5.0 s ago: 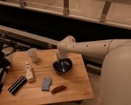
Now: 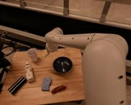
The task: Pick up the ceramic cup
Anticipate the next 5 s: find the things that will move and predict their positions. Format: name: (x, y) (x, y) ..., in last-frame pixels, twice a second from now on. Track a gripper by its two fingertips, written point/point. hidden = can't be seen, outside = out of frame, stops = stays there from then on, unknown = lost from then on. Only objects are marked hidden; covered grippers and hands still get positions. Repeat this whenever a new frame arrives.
robot's right gripper: (44, 58)/(56, 52) (42, 57)/(53, 51) (38, 56)/(49, 50) (35, 57)/(46, 50) (35, 58)/(45, 51) (35, 58)/(45, 52) (37, 58)/(42, 55) (39, 58)/(42, 56) (37, 51)/(46, 45) (34, 47)/(44, 41) (30, 52)/(39, 45)

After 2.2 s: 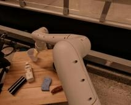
translucent white cup: (33, 55) (33, 55) (33, 55) (33, 55) (33, 55) (33, 55) (33, 55) (33, 55) (33, 55) (31, 53) (29, 52)
robot's right gripper: (35, 58)/(46, 51) (37, 58)/(44, 54) (39, 58)/(42, 56) (38, 55)/(44, 52) (36, 48)/(46, 42) (32, 49)/(42, 42) (30, 53)/(39, 46) (31, 53)/(38, 48) (34, 52)/(36, 51) (33, 51)/(34, 49) (31, 50)/(33, 49)

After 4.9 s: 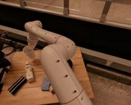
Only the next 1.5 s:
translucent white cup: (29, 52) (28, 51) (26, 50) (26, 50)
robot's right gripper: (31, 50)/(33, 49) (30, 49)/(32, 48) (29, 48)/(30, 47) (28, 47)/(29, 46)

